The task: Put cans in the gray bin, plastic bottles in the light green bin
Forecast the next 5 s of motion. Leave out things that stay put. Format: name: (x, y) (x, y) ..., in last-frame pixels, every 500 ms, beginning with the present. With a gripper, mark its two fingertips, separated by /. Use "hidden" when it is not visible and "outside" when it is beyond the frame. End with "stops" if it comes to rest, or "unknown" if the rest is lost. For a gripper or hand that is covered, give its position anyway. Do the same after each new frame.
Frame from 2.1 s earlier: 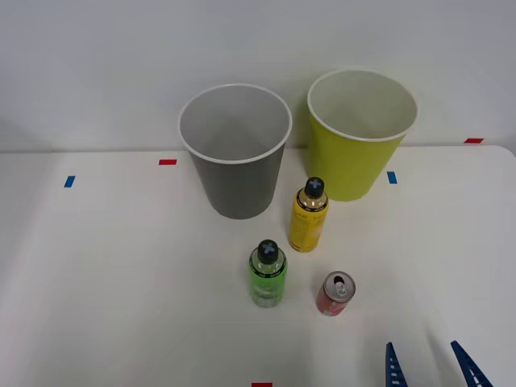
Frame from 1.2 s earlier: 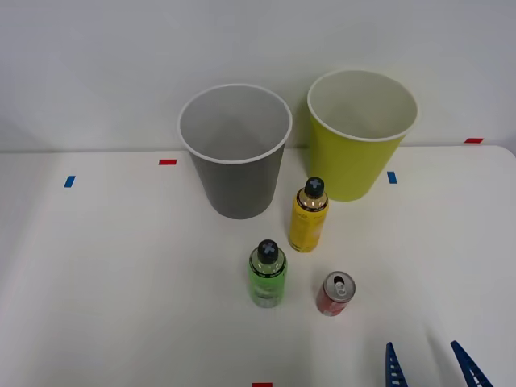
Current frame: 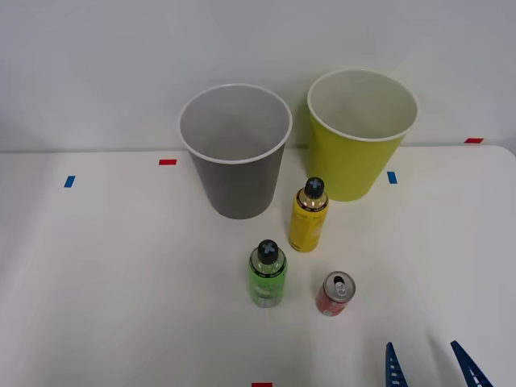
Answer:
gripper: (389, 343)/(453, 342) (389, 343)/(453, 342) (383, 344)/(446, 340) (372, 346)/(434, 338) (361, 341)/(422, 327) (349, 334)/(410, 314) (339, 327)/(399, 302) (331, 316)/(391, 296) (316, 307)/(374, 288) (305, 297)/(360, 277) (300, 288)/(354, 268)

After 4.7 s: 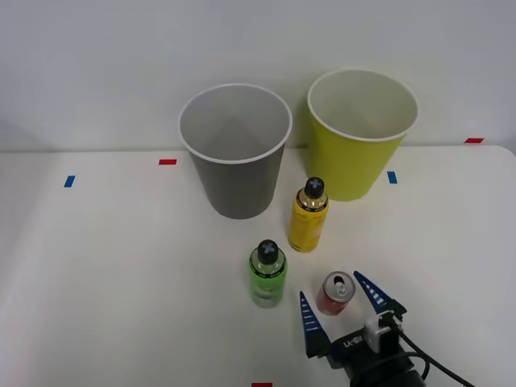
red soda can: (335, 293) (335, 293) (335, 293) (334, 290) (336, 288) (358, 280) (385, 241) (378, 190) (320, 137) (272, 90) (247, 74)
gripper: (301, 292)/(355, 272) (300, 284)/(352, 266) (304, 281)/(343, 265) (312, 280)/(346, 272) (318, 278)/(352, 274) (340, 266)/(380, 267) (369, 222)/(410, 233) (363, 168)/(405, 183) (305, 117)/(343, 127) (256, 70)/(292, 77) (229, 55)/(265, 59)

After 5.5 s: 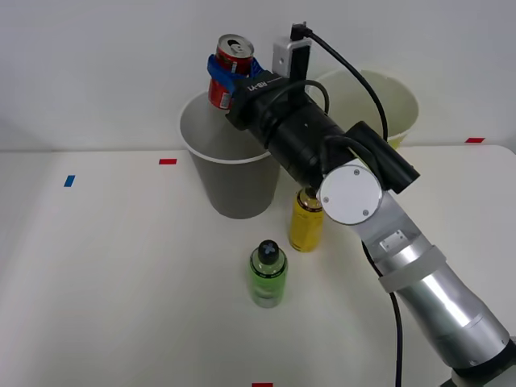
red soda can: (231, 72) (223, 75) (223, 158) hidden hidden hidden hidden hidden hidden hidden hidden
gripper: (212, 55)/(247, 56) (201, 53)/(238, 50) (198, 49)/(234, 43) (214, 30)/(251, 25) (269, 70)/(313, 67) (335, 124)/(388, 122) (392, 185)/(451, 183) (402, 243)/(466, 240) (404, 262)/(468, 257) (405, 269)/(469, 259) (405, 283)/(466, 273)

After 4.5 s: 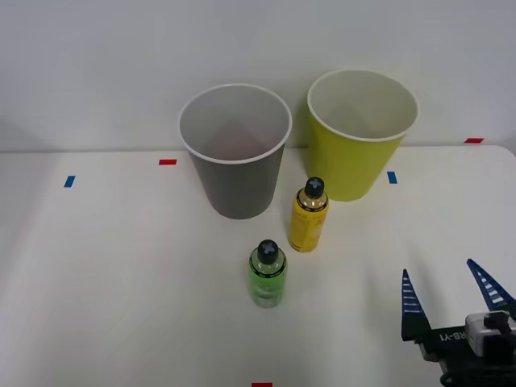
gripper: (405, 269)/(469, 260) (405, 284)/(466, 274) (395, 302)/(453, 291) (385, 321)/(439, 309) (375, 335)/(426, 321) (365, 335)/(418, 318) (366, 333)/(418, 315) (371, 335)/(422, 316) stops

